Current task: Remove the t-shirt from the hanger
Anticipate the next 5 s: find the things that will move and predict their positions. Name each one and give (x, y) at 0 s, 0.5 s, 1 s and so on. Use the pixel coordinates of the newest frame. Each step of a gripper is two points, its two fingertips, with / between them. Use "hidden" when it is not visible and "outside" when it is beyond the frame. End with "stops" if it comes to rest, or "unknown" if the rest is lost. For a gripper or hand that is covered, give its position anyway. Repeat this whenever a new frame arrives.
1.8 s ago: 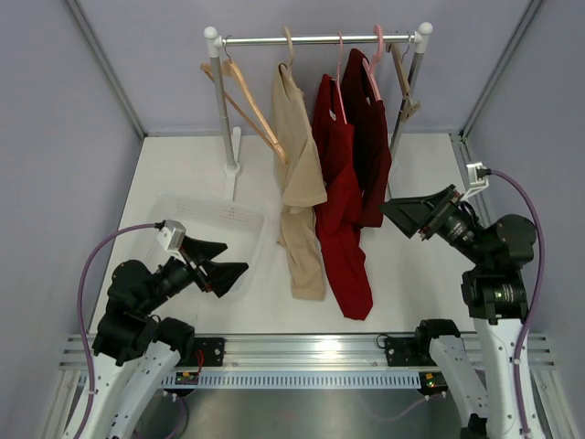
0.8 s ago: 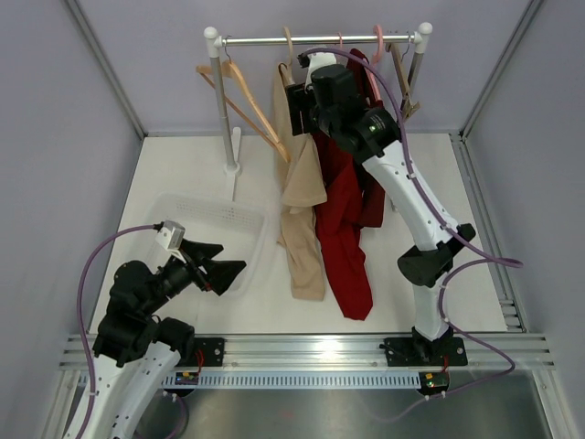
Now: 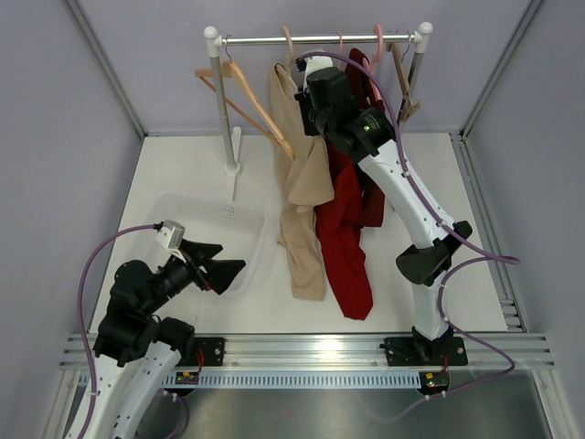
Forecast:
beige t-shirt: (302, 181) (298, 160) (305, 171) (314, 199) (315, 224) (315, 233) (308, 200) (263, 154) (179, 181) (181, 158) (236, 130)
beige plastic hanger: (296, 99) (296, 84) (309, 118) (318, 168) (311, 191) (309, 198) (309, 166) (256, 131) (183, 145) (203, 115) (239, 68)
orange wooden hanger: (245, 102) (246, 102) (246, 102) (245, 104) (241, 107) (239, 108) (239, 108) hidden (232, 108) (234, 108) hidden
robot's left gripper: (222, 246)/(244, 260) (222, 246)/(244, 258) (223, 230)/(244, 237) (256, 212)/(272, 216) (302, 199)/(322, 201) (312, 184)/(328, 183) (350, 160)/(352, 160) (287, 148)/(289, 150) (220, 151)/(221, 153) (222, 157)/(224, 159) (269, 56)/(270, 58)
robot's right gripper: (309, 117)/(310, 116) (312, 117)/(312, 117) (327, 123)/(327, 123) (347, 195)/(347, 195) (346, 228)/(346, 228) (344, 233)/(344, 233) (352, 225)/(353, 224) (329, 239)/(347, 207) (255, 284)/(273, 252) (262, 249)/(262, 249) (319, 200)/(341, 176)

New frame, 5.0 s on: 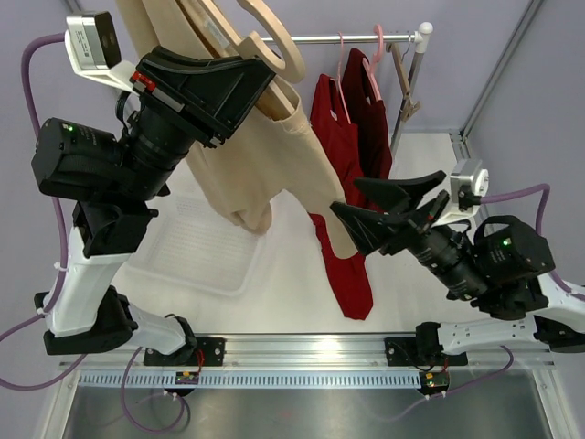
beige t-shirt: (242, 128) (278, 142) (274, 128) (256, 128) (259, 125) (262, 124) (267, 127) (270, 125) (303, 112) (340, 101) (343, 115)
beige plastic hanger: (242, 64) (290, 73) (309, 91) (306, 109) (300, 119) (301, 126) (311, 124) (317, 120) (352, 105) (405, 92) (418, 102)
robot's left gripper: (272, 52)/(272, 54) (326, 77)/(327, 79) (329, 92)/(331, 94) (321, 85)/(320, 87) (320, 121)/(319, 124) (323, 140)/(324, 143) (336, 131)/(339, 133) (340, 130)/(343, 132) (327, 143)/(346, 168) (258, 140)/(291, 168) (315, 133)/(338, 154)
robot's right gripper: (328, 203)/(350, 179) (328, 234)/(345, 215) (319, 246)/(319, 246) (307, 258)/(307, 258) (302, 259)/(324, 245) (362, 242)/(378, 217) (317, 218)/(340, 200) (342, 198)/(342, 198) (363, 185)/(364, 185) (388, 184)/(389, 184) (401, 201)/(401, 201)

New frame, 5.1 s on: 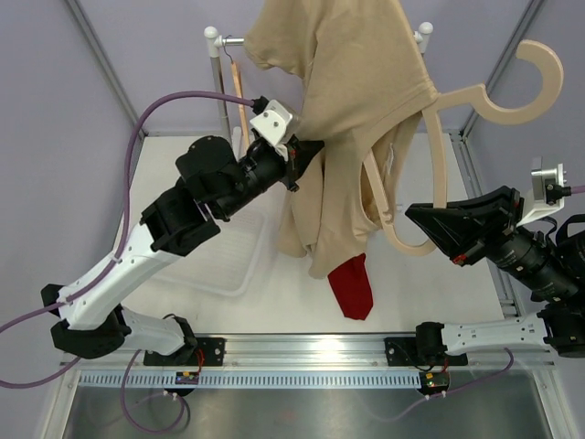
beige t-shirt: (343, 119) (238, 128) (121, 128) (177, 197) (185, 221) (182, 223) (175, 215) (199, 235) (209, 241) stops
beige plastic hanger: (420, 105) (339, 191) (343, 221) (342, 207) (323, 198) (302, 175) (304, 166) (307, 155) (306, 139) (297, 120) (278, 92)
robot's left gripper: (320, 140)/(321, 140) (203, 75)/(203, 75) (91, 59)/(91, 59) (140, 134)/(141, 134) (166, 186)/(166, 186) (149, 184)/(149, 184) (144, 156)/(144, 156) (174, 207)/(176, 205) (166, 227)/(192, 211) (197, 230)/(225, 233) (209, 242)/(234, 255)
robot's right gripper: (405, 206)/(405, 206) (379, 264)/(379, 263) (391, 286)/(391, 285) (386, 272)/(386, 272) (371, 261)/(371, 261) (345, 244)/(346, 243) (356, 238)/(357, 237) (347, 225)/(348, 225) (337, 202)/(337, 201) (312, 166)/(313, 166) (293, 138)/(294, 138)

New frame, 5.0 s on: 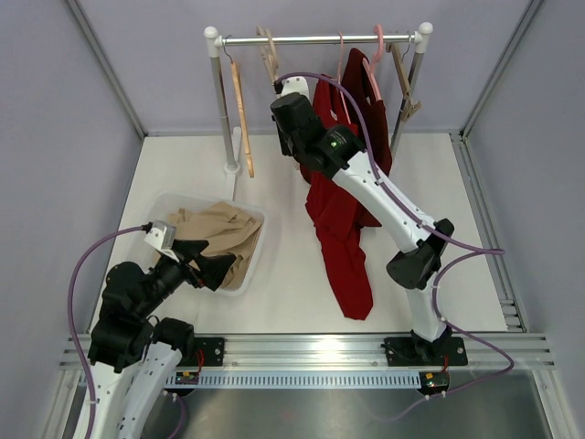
beige plastic hanger: (277, 90) (262, 81) (258, 87) (260, 92) (265, 96) (268, 99) stops
bright red t-shirt: (339, 197) (339, 197) (339, 197) (339, 197) (339, 197) (339, 197) (339, 197) (338, 196) (336, 192) (334, 177) (336, 187)
thin pink wire hanger: (340, 102) (340, 102) (340, 102) (340, 102) (340, 102) (340, 102) (341, 102) (341, 101) (340, 98) (341, 86) (349, 119)
robot's left gripper: (209, 242)/(234, 255) (209, 241)/(234, 254) (209, 241)/(234, 254) (209, 241)/(234, 254) (209, 241)/(234, 254) (208, 241)/(234, 254) (208, 241)/(234, 254) (209, 241)/(234, 253) (209, 241)/(235, 253) (220, 241)/(242, 255) (234, 233)/(252, 249)
robot's right gripper: (293, 137)/(293, 137) (274, 130)/(275, 130) (273, 132)/(273, 132) (273, 131)/(274, 131) (277, 134)/(299, 130) (330, 116)/(344, 114) (345, 105)/(357, 104) (343, 102)/(349, 102) (342, 102)/(342, 102) (344, 92)/(344, 92) (355, 130)/(355, 130)

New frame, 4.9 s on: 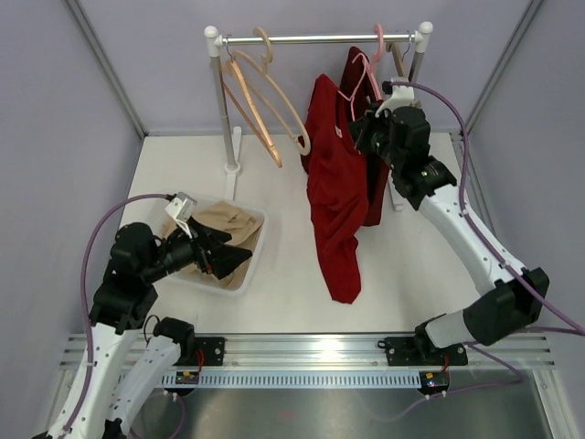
bright red t-shirt: (335, 186) (342, 201) (345, 212) (347, 215) (341, 208) (333, 201) (334, 208) (340, 223) (340, 206) (256, 181) (138, 176)
thin pink wire hanger: (347, 114) (365, 151) (370, 167) (368, 169) (364, 161) (362, 166) (392, 217) (397, 232) (420, 236) (433, 239) (432, 244)
robot's left gripper: (232, 236)/(251, 251) (293, 249)/(309, 275) (349, 250)/(374, 280) (370, 264)/(380, 275) (362, 292)/(362, 293) (337, 290)/(337, 290) (324, 195)/(324, 195) (341, 172)/(343, 173) (328, 164)/(328, 164) (209, 80)/(209, 80) (65, 43)/(65, 43)
robot's right gripper: (352, 126)/(352, 126) (367, 164)/(367, 164) (374, 182)/(374, 182) (372, 183)/(372, 183) (366, 167)/(366, 167) (371, 161)/(371, 161) (403, 220)/(403, 220) (410, 245)/(410, 245) (432, 249)/(432, 249) (456, 251)/(456, 251) (452, 249)/(452, 249)

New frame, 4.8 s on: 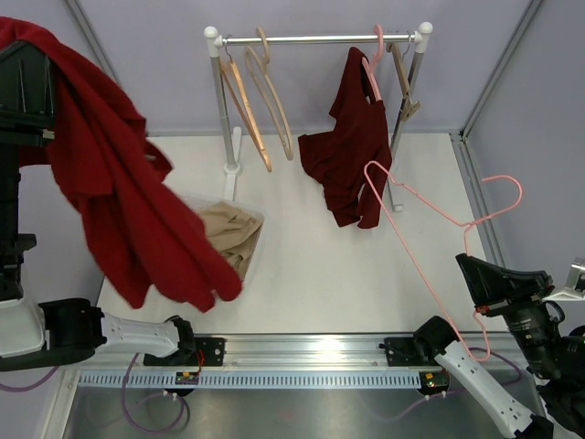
bright red t-shirt: (119, 178) (178, 171) (197, 164) (197, 203) (204, 222) (205, 225) stops
thin pink wire hanger: (441, 245) (413, 243) (409, 245) (397, 234) (374, 204) (344, 150) (318, 99) (306, 96) (306, 94) (306, 92) (303, 98)
robot's left gripper: (45, 31)/(45, 31) (127, 36)/(127, 36) (110, 39)/(110, 39) (143, 94)/(143, 94) (172, 176)/(172, 176) (185, 248)/(198, 241) (180, 236)/(208, 229) (176, 235)/(205, 246) (202, 229)/(228, 245) (212, 230)/(237, 248) (213, 229)/(238, 249)
robot's right gripper: (461, 252)/(461, 252) (422, 245)/(422, 245) (424, 247)/(424, 247) (416, 236)/(416, 236) (382, 200)/(382, 200) (352, 148)/(352, 148) (322, 95)/(322, 95) (308, 92)/(308, 92) (309, 97)/(333, 93) (374, 77)/(390, 77) (371, 94)/(379, 94)

